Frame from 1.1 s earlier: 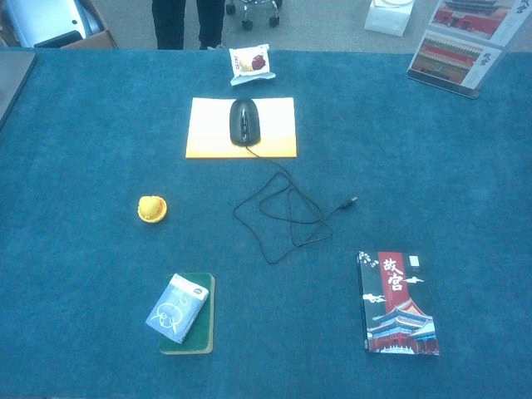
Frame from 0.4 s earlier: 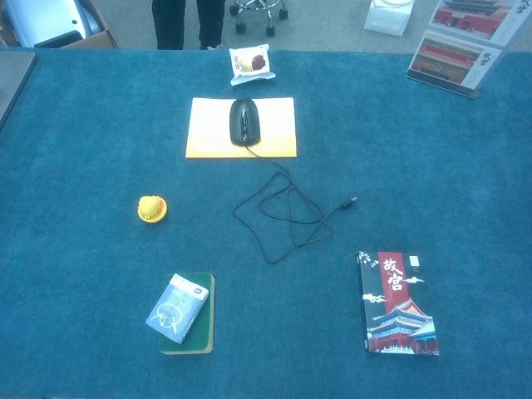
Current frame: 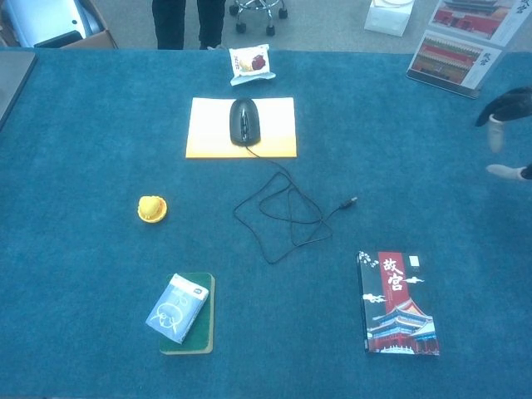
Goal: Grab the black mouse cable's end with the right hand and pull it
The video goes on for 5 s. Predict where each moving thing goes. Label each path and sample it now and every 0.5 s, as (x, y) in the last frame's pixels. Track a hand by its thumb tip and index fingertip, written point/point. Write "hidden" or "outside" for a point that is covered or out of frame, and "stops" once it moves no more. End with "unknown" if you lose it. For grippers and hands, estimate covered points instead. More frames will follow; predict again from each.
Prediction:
black mouse cable: (288, 209) (288, 209) (288, 209) (288, 209) (288, 209) (288, 209) (288, 209) (288, 210) (292, 212) (298, 200) (310, 171)
right robot hand: (488, 169)/(496, 150) (422, 165)/(423, 152) (374, 193)/(367, 179) (359, 202)/(352, 191) (352, 208)/(342, 192) (349, 209)/(338, 193) (353, 206)/(345, 199) (355, 211)/(347, 204) (356, 204)/(352, 199) (366, 167)/(364, 161) (381, 111)/(382, 104)

